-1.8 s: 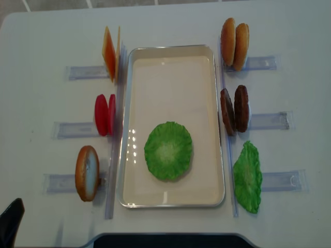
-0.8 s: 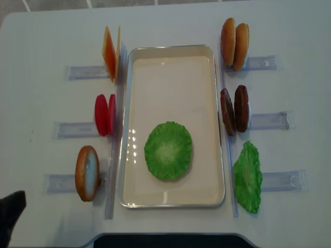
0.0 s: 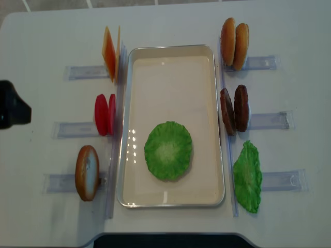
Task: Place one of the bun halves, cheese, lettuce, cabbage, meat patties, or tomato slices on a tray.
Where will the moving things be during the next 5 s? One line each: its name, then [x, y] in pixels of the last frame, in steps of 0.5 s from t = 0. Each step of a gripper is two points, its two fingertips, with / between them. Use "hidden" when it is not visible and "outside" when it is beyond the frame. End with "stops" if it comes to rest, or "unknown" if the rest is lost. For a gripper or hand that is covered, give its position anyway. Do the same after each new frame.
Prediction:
black robot gripper: [4, 127]/[30, 121] [7, 79]/[41, 75] [19, 70]/[52, 67] [34, 68]/[65, 66] [58, 69]/[89, 70] [86, 80]/[117, 82] [94, 93]/[124, 96] [103, 106]/[131, 111] [105, 109]/[131, 115] [106, 109]/[128, 115] [106, 112]/[125, 118]

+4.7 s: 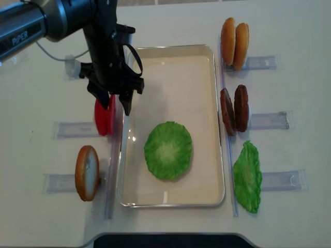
red tomato slice: [112, 115] [112, 115] [112, 115] [112, 115] [109, 115] [109, 113] [112, 106] [116, 98] [128, 102] [146, 115] [164, 128]
black robot gripper: [107, 110]/[128, 116] [105, 113]/[124, 119] [104, 117]/[121, 122] [102, 120]/[117, 124] [107, 120]/[111, 120] [107, 118]/[110, 118] [111, 110]/[114, 109] [114, 103]/[117, 101] [125, 108]/[128, 104] [142, 121]/[145, 118] [160, 134]/[162, 131]

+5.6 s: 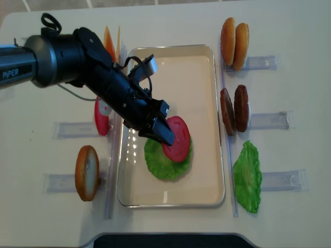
red tomato slice: [175, 139] [178, 142] [177, 143] [173, 142] [174, 138] [174, 140] [174, 143] [172, 144] [170, 145] stops
black robot gripper: [172, 145]/[173, 142] [173, 148]/[175, 145] [172, 148]/[174, 145] [168, 147]/[170, 144] [170, 144]/[172, 141] [170, 146]/[171, 143] [170, 148]/[171, 145] [155, 144]/[165, 142] [140, 141]/[159, 139] [118, 132]/[143, 131] [88, 116]/[113, 114]

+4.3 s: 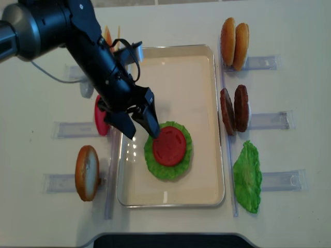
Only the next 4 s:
black robot gripper: [131, 139]/[156, 138] [101, 123]/[126, 122] [70, 107]/[97, 105] [40, 91]/[67, 89] [25, 146]/[48, 132] [12, 203]/[30, 178] [10, 213]/[23, 194] [14, 204]/[20, 199] [16, 199]/[19, 201]

